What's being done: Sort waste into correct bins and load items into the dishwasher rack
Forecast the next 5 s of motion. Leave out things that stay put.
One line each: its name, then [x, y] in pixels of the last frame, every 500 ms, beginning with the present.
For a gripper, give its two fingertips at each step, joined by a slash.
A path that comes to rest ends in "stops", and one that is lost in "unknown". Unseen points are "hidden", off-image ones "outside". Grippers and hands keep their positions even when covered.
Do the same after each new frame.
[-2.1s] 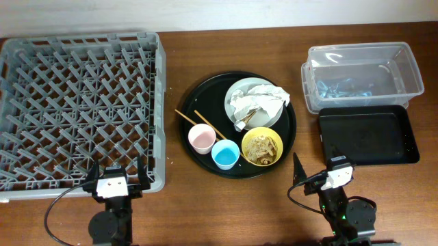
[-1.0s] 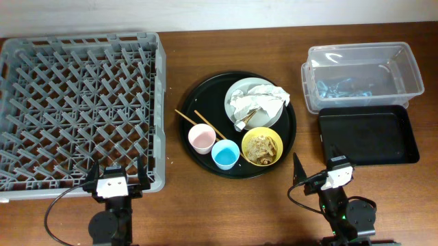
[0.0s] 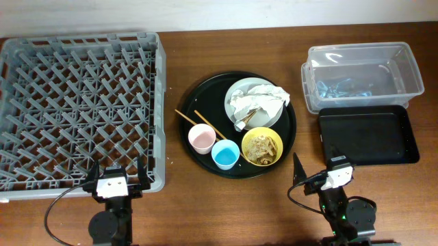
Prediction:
robot's left gripper: [98, 160]/[136, 155] [98, 160]/[136, 155] [98, 160]/[136, 155] [98, 160]/[136, 155] [98, 160]/[136, 155] [98, 160]/[136, 155] [98, 160]/[136, 155] [96, 160]/[135, 154] [85, 151]/[128, 145] [72, 102]/[121, 104] [106, 66]/[143, 72]
robot's right gripper: [295, 154]/[330, 145] [295, 154]/[330, 145] [295, 154]/[330, 145] [295, 154]/[330, 145] [295, 154]/[330, 145] [295, 154]/[330, 145] [295, 154]/[330, 145] [295, 153]/[330, 145] [307, 145]/[348, 134] [306, 98]/[347, 85] [275, 76]/[305, 72]

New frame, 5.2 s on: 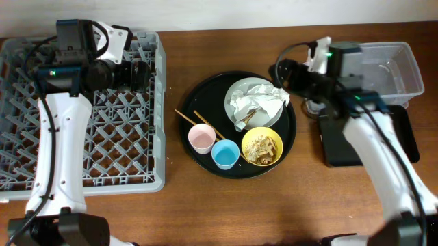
crumpled white napkin: [259, 101] [259, 101] [259, 101] [259, 101] [255, 102] [254, 104] [258, 101] [292, 91] [343, 77] [364, 72] [364, 73]
gold-brown wrapper: [246, 119] [246, 119] [246, 119] [246, 119] [246, 119] [247, 120] [253, 114] [287, 103] [336, 92] [356, 88] [357, 90]
robot's right gripper: [269, 70]/[295, 81] [251, 83]/[277, 101] [242, 91]/[267, 108] [254, 79]/[280, 98] [247, 98]/[271, 114] [249, 103]/[265, 113] [259, 111]/[259, 111] [319, 52]/[319, 52] [373, 47]/[381, 58] [350, 41]/[371, 61] [275, 76]/[301, 82]

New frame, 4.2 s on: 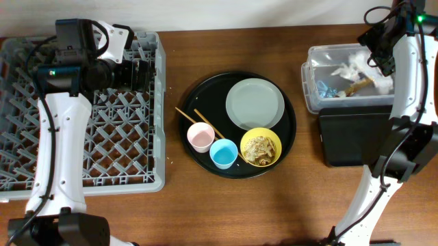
robot's left gripper: [116, 67]/[151, 73] [116, 67]/[151, 73] [116, 67]/[151, 73] [117, 72]/[151, 77] [165, 86]/[195, 94] [231, 102]/[250, 112] [232, 110]/[249, 116] [214, 104]/[232, 108] [210, 103]/[227, 105] [183, 91]/[200, 90] [153, 88]/[169, 84]
robot's right gripper: [366, 45]/[383, 67] [325, 46]/[349, 61] [266, 89]/[292, 93] [254, 124]/[280, 123] [328, 96]/[357, 108] [328, 94]/[357, 106] [314, 111]/[340, 121] [280, 130]/[302, 134] [275, 141]/[294, 143] [245, 131]/[261, 135] [242, 135]/[253, 139]

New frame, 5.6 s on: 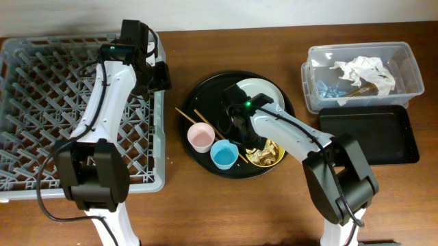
yellow bowl: [264, 148] [273, 143] [304, 130] [348, 111] [361, 125] [377, 117] [380, 120] [373, 121] [358, 115] [342, 108] [291, 124]
food scraps: [264, 151] [273, 146] [305, 135] [354, 120] [365, 136] [370, 143] [376, 147] [379, 148] stops
robot's right gripper: [246, 144]/[247, 144] [251, 145]/[251, 145] [290, 113]/[291, 113] [334, 105]/[334, 105] [354, 119]/[354, 119] [375, 114]/[375, 114] [385, 117]/[385, 117] [389, 114]/[389, 114] [390, 113]/[390, 113] [377, 107]/[376, 107] [261, 127]/[261, 127]

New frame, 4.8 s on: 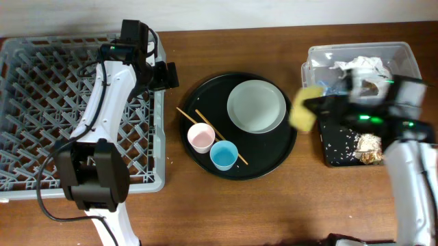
yellow bowl: [305, 108] [270, 148] [266, 148] stops
robot's left gripper: [145, 89]/[175, 82] [145, 89]/[175, 82] [145, 89]/[175, 82] [145, 89]/[175, 82] [145, 89]/[175, 82] [145, 89]/[175, 82] [145, 89]/[175, 82] [145, 89]/[175, 82] [145, 89]/[175, 82] [145, 90]/[176, 83] [154, 113]/[175, 108]
robot's right gripper: [303, 104]/[303, 104] [252, 145]/[252, 145] [245, 146]/[252, 146] [236, 120]/[250, 121] [245, 83]/[266, 85] [240, 80]/[266, 81] [235, 108]/[261, 107] [227, 141]/[251, 135] [228, 142]/[246, 132] [223, 116]/[243, 110] [227, 124]/[248, 119]

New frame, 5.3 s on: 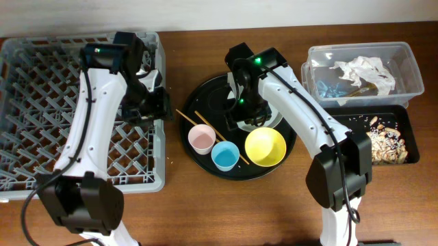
blue cup: [225, 156] [225, 156] [224, 156] [225, 156] [226, 155] [231, 154] [238, 80] [202, 71] [190, 73] [190, 74] [192, 76]
robot's left gripper: [153, 124]/[172, 120] [178, 136]/[198, 135] [153, 127]/[174, 121] [147, 117]/[180, 108] [147, 116]/[179, 107] [148, 113]/[180, 104] [190, 73]/[195, 71] [197, 74]/[195, 70] [201, 75]/[199, 72] stops
robot's right gripper: [229, 129]/[250, 124] [236, 140]/[253, 137] [233, 143]/[249, 139] [228, 151]/[243, 146] [236, 152]/[240, 150] [244, 150]/[244, 150] [258, 68]/[259, 68] [215, 67]/[215, 66] [201, 71]/[201, 71] [202, 76]/[202, 76] [194, 79]/[202, 75]

